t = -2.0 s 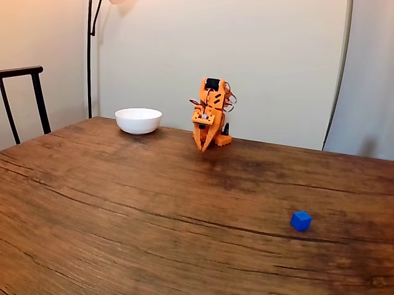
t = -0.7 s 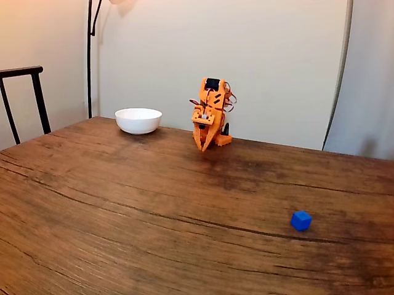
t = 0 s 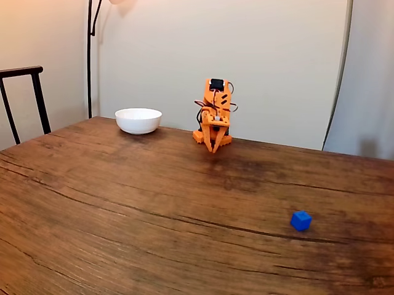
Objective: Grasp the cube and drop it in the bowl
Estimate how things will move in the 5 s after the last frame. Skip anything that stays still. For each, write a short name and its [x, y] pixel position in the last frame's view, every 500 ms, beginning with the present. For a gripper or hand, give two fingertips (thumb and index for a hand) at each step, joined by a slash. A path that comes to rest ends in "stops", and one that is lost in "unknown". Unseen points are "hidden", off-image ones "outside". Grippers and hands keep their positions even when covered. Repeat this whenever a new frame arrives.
gripper: [214, 149]/[214, 149] [243, 139]/[243, 139] [249, 103]/[249, 103] [250, 68]/[249, 68] [267, 76]/[267, 76] [293, 105]/[293, 105] [303, 130]/[303, 130] [314, 146]/[314, 146] [320, 185]/[295, 193] [338, 186]/[306, 199] [328, 203]/[297, 214]

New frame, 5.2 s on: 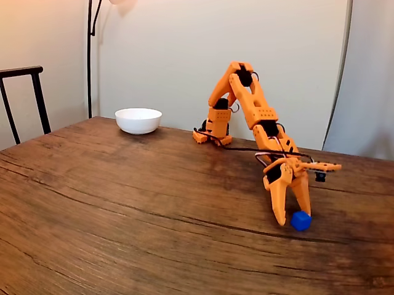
blue cube: [301, 221] [301, 221] [302, 221] [303, 221] [301, 220] [299, 220] [291, 201] [279, 176] [234, 126] [177, 83] [151, 75]
gripper: [328, 209]/[298, 220] [328, 211]/[298, 222] [328, 213]/[313, 219] [327, 213]/[313, 218] [322, 220]/[308, 224] [321, 224]/[313, 226] [323, 215]/[314, 217] [303, 175]/[293, 177] [255, 126]/[244, 128] [177, 74]/[171, 78] [139, 68]/[139, 71]

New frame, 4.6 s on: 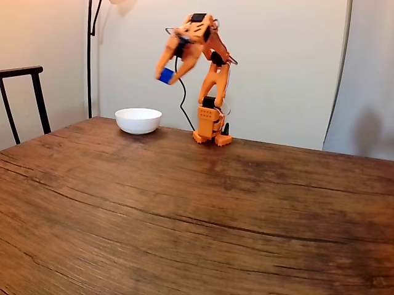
blue cube: [166, 76] [148, 75] [145, 71] [146, 88] [137, 103] [141, 117] hidden hidden hidden hidden hidden
human hand: outside outside outside [393, 111]/[388, 116] [390, 114]/[380, 122] [392, 114]/[384, 121] outside outside outside outside outside
gripper: [165, 69]/[161, 73] [137, 67]/[137, 71] [132, 62]/[134, 65] [133, 79]/[137, 81] [124, 96]/[127, 98] [121, 100]/[129, 102] [125, 84]/[125, 84] [140, 75]/[140, 75] [166, 70]/[166, 70] [197, 92]/[197, 92] [200, 115]/[200, 115]

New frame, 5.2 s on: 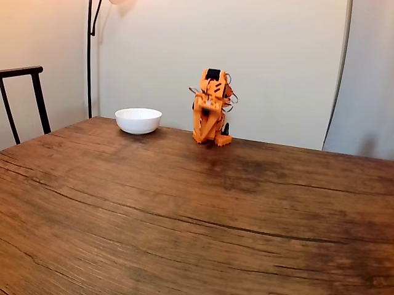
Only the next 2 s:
gripper: [199, 131]/[199, 131] [199, 147]/[199, 147] stops

